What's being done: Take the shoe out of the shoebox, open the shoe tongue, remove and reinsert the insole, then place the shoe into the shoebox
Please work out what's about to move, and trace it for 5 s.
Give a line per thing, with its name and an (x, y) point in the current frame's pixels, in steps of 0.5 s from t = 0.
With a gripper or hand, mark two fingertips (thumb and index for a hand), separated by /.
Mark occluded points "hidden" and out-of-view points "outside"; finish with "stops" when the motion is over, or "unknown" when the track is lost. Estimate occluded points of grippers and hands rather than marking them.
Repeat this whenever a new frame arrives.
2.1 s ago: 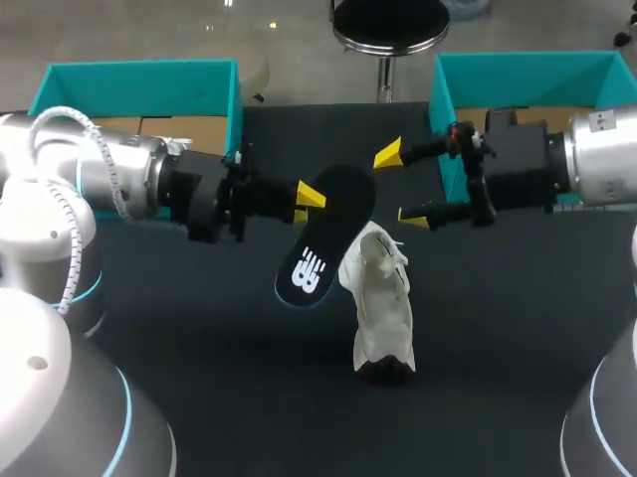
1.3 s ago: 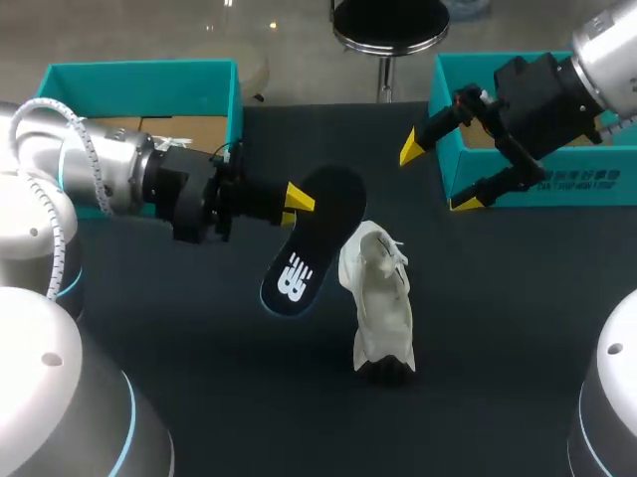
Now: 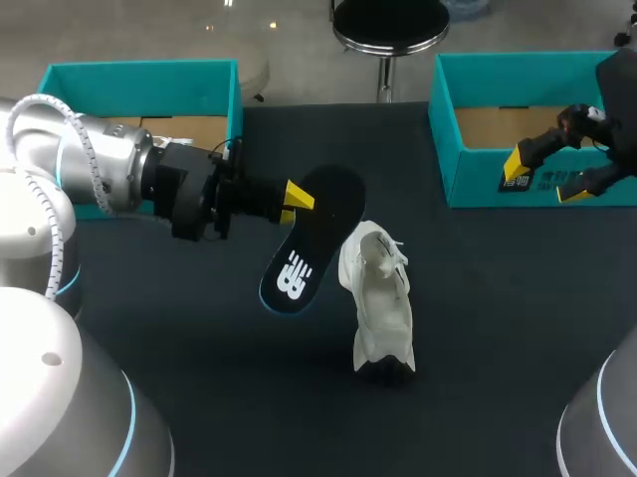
black insole: (314, 238) (314, 238) (314, 238) (314, 238) (314, 238) (314, 238) (316, 250) (318, 266) (320, 277) (341, 293) (358, 306)
left gripper: (314, 204)/(309, 215) (314, 204)/(309, 215) (314, 204)/(309, 215) (314, 204)/(309, 215) (314, 204)/(309, 215) (314, 204)/(309, 215) (316, 216)/(310, 227) (319, 237)/(312, 247) (321, 257)/(314, 264) (339, 275)/(332, 281) (352, 289)/(345, 295)
right gripper: (506, 181)/(559, 202) (509, 183)/(562, 204) (561, 204)/(593, 224) (613, 225)/(625, 245) (635, 230)/(635, 250) (634, 224)/(635, 244) stops

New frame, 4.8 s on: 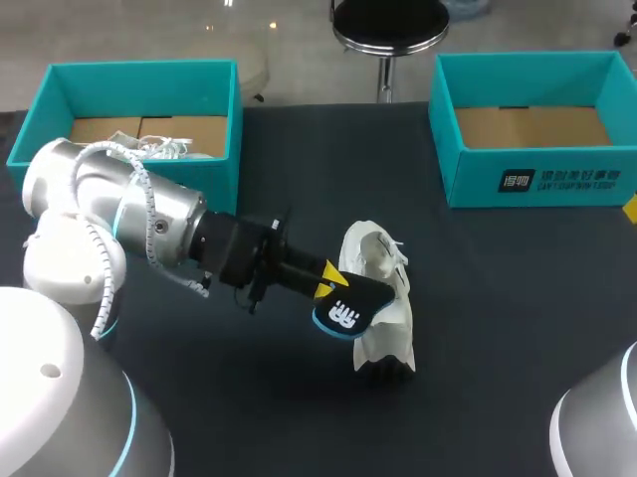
black insole: (354, 303) (362, 311) (372, 314) (381, 317) (385, 314) (386, 306) (385, 301) (385, 299) (388, 298) (387, 299) (383, 298)
left gripper: (348, 285)/(342, 291) (356, 294)/(349, 300) (364, 297)/(357, 304) (373, 300)/(366, 307) (376, 297)/(370, 304) (376, 291)/(371, 298) (375, 286)/(370, 294) stops

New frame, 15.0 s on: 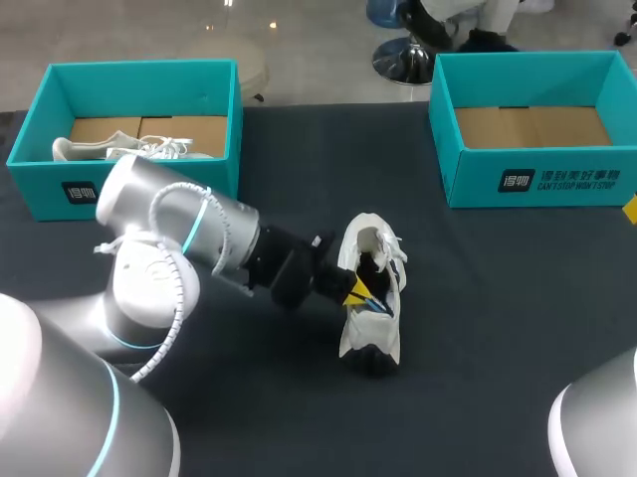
left gripper: (371, 297)/(366, 303) (368, 295)/(363, 302) (375, 280)/(358, 305) (378, 256)/(346, 303) (373, 255)/(333, 300) (374, 256)/(326, 297) (378, 259)/(330, 294) (376, 266)/(344, 286) (366, 279)/(354, 285) (365, 292)/(356, 296) (365, 305)/(359, 307)

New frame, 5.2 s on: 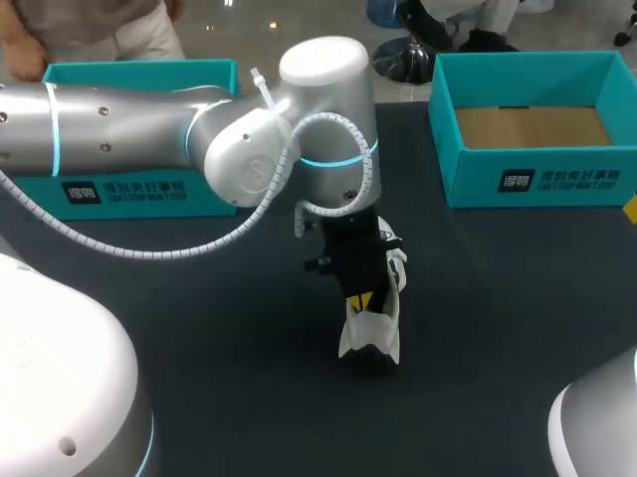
left gripper: (364, 309)/(359, 311) (368, 309)/(363, 310) (375, 315)/(370, 316) (379, 324)/(373, 325) (376, 320)/(370, 321) (374, 324)/(368, 325) (377, 331)/(371, 331) (379, 323)/(373, 324) (379, 312)/(373, 313) stops
hand on the left: (47, 68)/(38, 81) (141, 55)/(132, 68) (169, 55)/(159, 68) (173, 55)/(163, 67) (178, 54)/(168, 67) (182, 54)/(172, 67) (184, 54)/(174, 67) (182, 54)/(172, 67) (177, 55)/(167, 67) (171, 55)/(162, 67) (171, 55)/(162, 67)
hand on the right: (170, 14)/(174, 21) (248, 30)/(255, 36) (256, 33)/(262, 40) (259, 30)/(265, 37) (262, 32)/(268, 39) (265, 32)/(271, 39) (266, 32)/(271, 39) (265, 35)/(270, 41) (263, 37)/(268, 43) stops

